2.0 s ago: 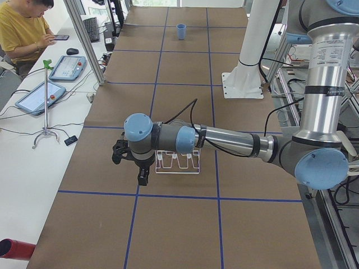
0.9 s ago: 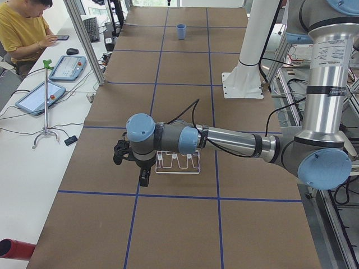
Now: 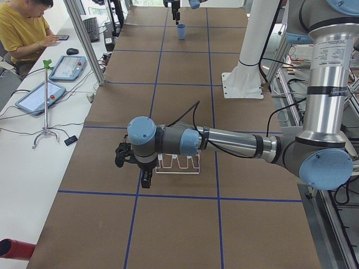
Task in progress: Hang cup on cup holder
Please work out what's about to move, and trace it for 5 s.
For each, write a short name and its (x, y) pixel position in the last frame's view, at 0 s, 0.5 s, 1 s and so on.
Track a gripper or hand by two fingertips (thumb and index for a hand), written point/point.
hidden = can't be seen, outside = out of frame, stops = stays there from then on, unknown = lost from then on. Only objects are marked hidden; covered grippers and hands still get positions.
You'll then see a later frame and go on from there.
light blue cup: (181, 32) (181, 32) (178, 31) (172, 28) (166, 26) (160, 22) (157, 21) (158, 23) (160, 23) (169, 20) (178, 18)
hand on the left: (55, 36)/(60, 38) (58, 37)/(63, 39) (62, 40)/(67, 41) (67, 43)/(72, 45) (72, 47)/(76, 49) (73, 48)/(78, 50) (73, 48)/(78, 50) (73, 48)/(78, 50) (72, 46)/(76, 49) (64, 41)/(68, 43) (55, 36)/(59, 37)
hand on the right: (52, 34)/(56, 36) (53, 35)/(57, 36) (59, 32)/(63, 32) (70, 26)/(73, 25) (80, 20)/(84, 18) (84, 19)/(87, 16) stops
robot's left gripper: (148, 184)/(152, 164) (148, 184)/(152, 164) (148, 184)/(152, 164) (148, 181)/(151, 161) (146, 166)/(151, 146) (132, 149)/(140, 131) (124, 130)/(130, 112) (132, 96)/(135, 78) (148, 64)/(149, 46) (163, 50)/(163, 32) (179, 39)/(178, 22)
robot's right gripper: (177, 25)/(174, 21) (180, 27)/(177, 23) (180, 28)/(179, 27) (178, 24)/(178, 24) (167, 22)/(167, 22) (159, 19)/(158, 19) (154, 15)/(154, 15) (155, 20)/(155, 20) (159, 22)/(159, 22) (166, 21)/(166, 21) (176, 21)/(176, 22)

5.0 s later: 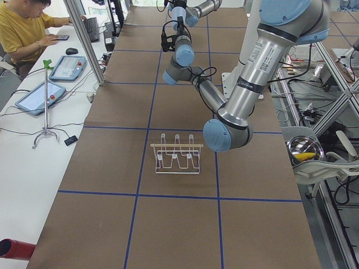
light blue cup: (178, 17) (183, 16) (186, 16) (186, 15) (186, 15) (184, 17) (183, 18) (181, 20) (178, 28) (176, 35) (175, 47)
hand on the left: (55, 36)/(59, 36) (54, 37)/(58, 38) (54, 37)/(58, 39) (54, 36)/(58, 38) (54, 35)/(59, 37) (54, 35)/(59, 37) (53, 35)/(59, 37) (52, 36)/(58, 37) (45, 39)/(50, 41) (38, 43)/(42, 45) (36, 44)/(40, 45)
hand on the right: (82, 19)/(86, 17) (82, 19)/(86, 17) (80, 20)/(84, 18) (70, 22)/(74, 21) (60, 23)/(64, 23) (58, 27)/(63, 27) (56, 31)/(62, 31) (54, 34)/(61, 34) (45, 36)/(51, 37) (36, 38)/(41, 40) (36, 40)/(41, 42)
robot's left gripper: (180, 38)/(179, 21) (185, 33)/(184, 17) (185, 31)/(184, 16) (187, 29)/(186, 15) (187, 27)/(186, 16) (186, 27)/(185, 16) (186, 28)/(184, 16) (182, 32)/(180, 20) (179, 33)/(179, 20) (178, 40)/(179, 27) (173, 50)/(174, 39)
robot's right gripper: (177, 21)/(177, 22) (184, 21)/(184, 22) (185, 21)/(185, 22) (184, 21)/(184, 22) (184, 21)/(184, 22) (184, 15)/(182, 26) (176, 10)/(176, 22) (164, 5)/(165, 12) (161, 2)/(163, 6) (161, 5)/(162, 6) (159, 6)/(160, 3)

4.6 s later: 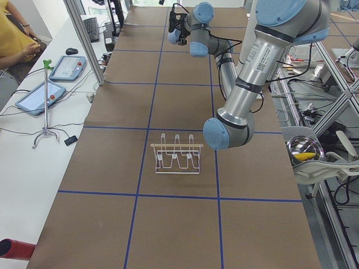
light blue cup: (175, 36) (175, 50) (176, 64) (175, 77) (168, 90) (161, 103) (155, 115) (153, 123) (153, 127) (156, 128) (158, 130)
hand on the left: (37, 44)/(40, 45) (36, 44)/(39, 45) (34, 43)/(38, 45) (35, 43)/(39, 46) (49, 45)/(53, 47) (63, 46)/(67, 49) (73, 48)/(78, 50) stops
hand on the right: (34, 38)/(39, 40) (36, 41)/(41, 42) (39, 43)/(43, 45) (43, 44)/(47, 45) (57, 34)/(61, 34) (71, 24)/(75, 23) (82, 17)/(86, 14) (84, 18)/(89, 16) stops
robot's left gripper: (177, 42)/(178, 29) (172, 53)/(174, 42) (175, 65)/(177, 56) (175, 76)/(178, 69) (161, 88)/(165, 79) (157, 103)/(161, 94) (150, 118)/(155, 108) (147, 127)/(152, 117) (149, 130)/(154, 120) (152, 129)/(156, 119) (155, 133)/(159, 122)
robot's right gripper: (160, 5)/(161, 6) (160, 6)/(161, 2) (167, 4)/outside (169, 4)/outside (169, 4)/outside (169, 5)/(166, 0) (169, 6)/(166, 1) stops

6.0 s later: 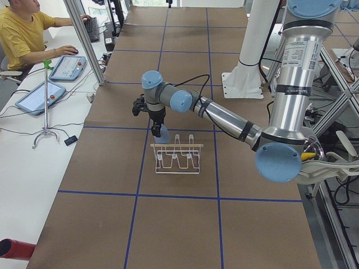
hand on the left: (73, 48)/(78, 50) (73, 48)/(78, 50) (73, 48)/(78, 50) (73, 48)/(78, 50) (70, 47)/(74, 47) (67, 46)/(72, 45) (70, 48)/(75, 48) (72, 49)/(77, 50) (71, 49)/(77, 50) (71, 49)/(76, 49) (69, 49)/(74, 48)
hand on the right: (86, 19)/(91, 17) (86, 19)/(91, 17) (86, 19)/(91, 17) (86, 19)/(91, 17) (86, 19)/(90, 17) (82, 19)/(85, 17) (57, 31)/(62, 30) (43, 38)/(48, 39) (43, 38)/(48, 39) (43, 38)/(48, 39) (42, 32)/(48, 34)
robot's left gripper: (158, 137)/(162, 126) (155, 139)/(159, 129) (153, 138)/(158, 126) (142, 125)/(148, 112) (121, 150)/(130, 135) (131, 190)/(140, 172) (144, 200)/(151, 180) (141, 197)/(149, 177) stops

